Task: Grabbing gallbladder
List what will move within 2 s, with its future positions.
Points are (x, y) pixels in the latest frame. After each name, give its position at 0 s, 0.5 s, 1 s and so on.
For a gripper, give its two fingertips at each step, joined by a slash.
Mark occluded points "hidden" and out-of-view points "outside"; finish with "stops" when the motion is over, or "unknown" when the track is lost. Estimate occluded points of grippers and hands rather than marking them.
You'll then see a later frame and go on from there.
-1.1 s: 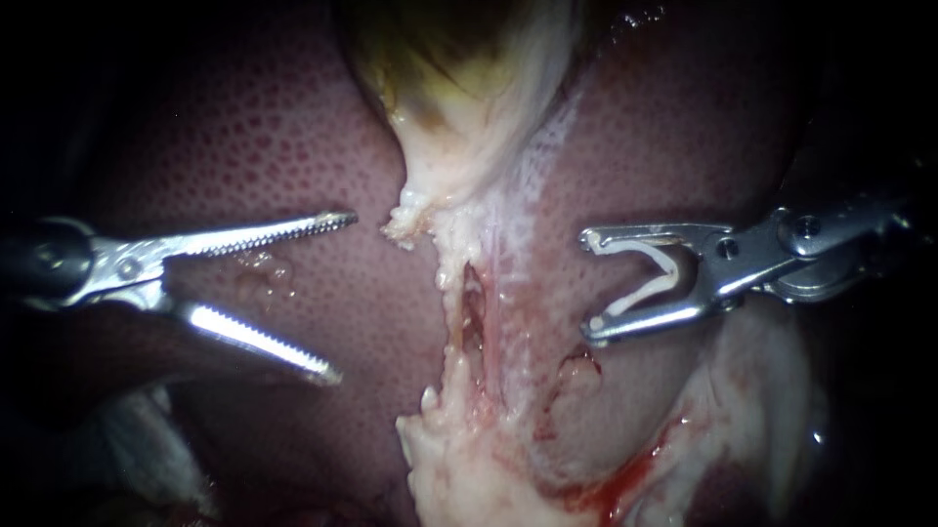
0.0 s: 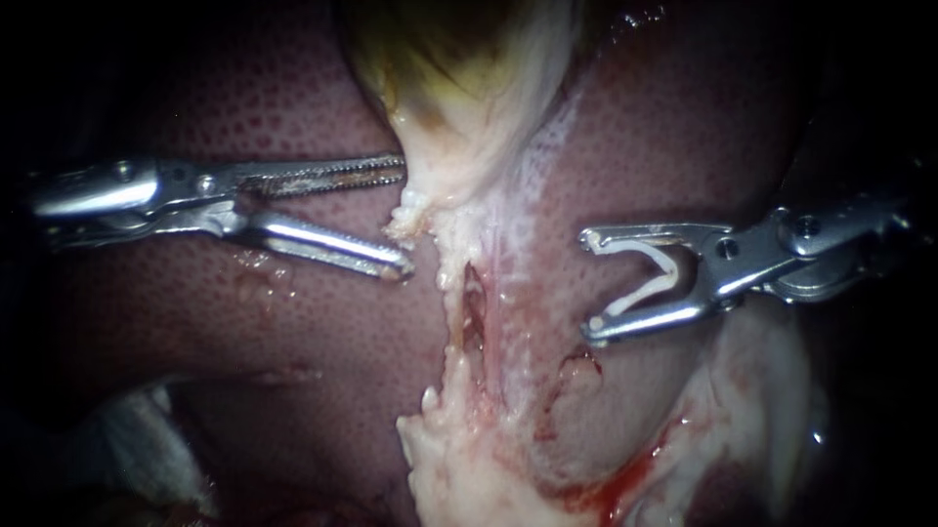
left gripper: (412, 167)/(410, 271) (416, 193)/(417, 242) (409, 206)/(407, 220) (355, 182)/(354, 195) (344, 179)/(343, 193)

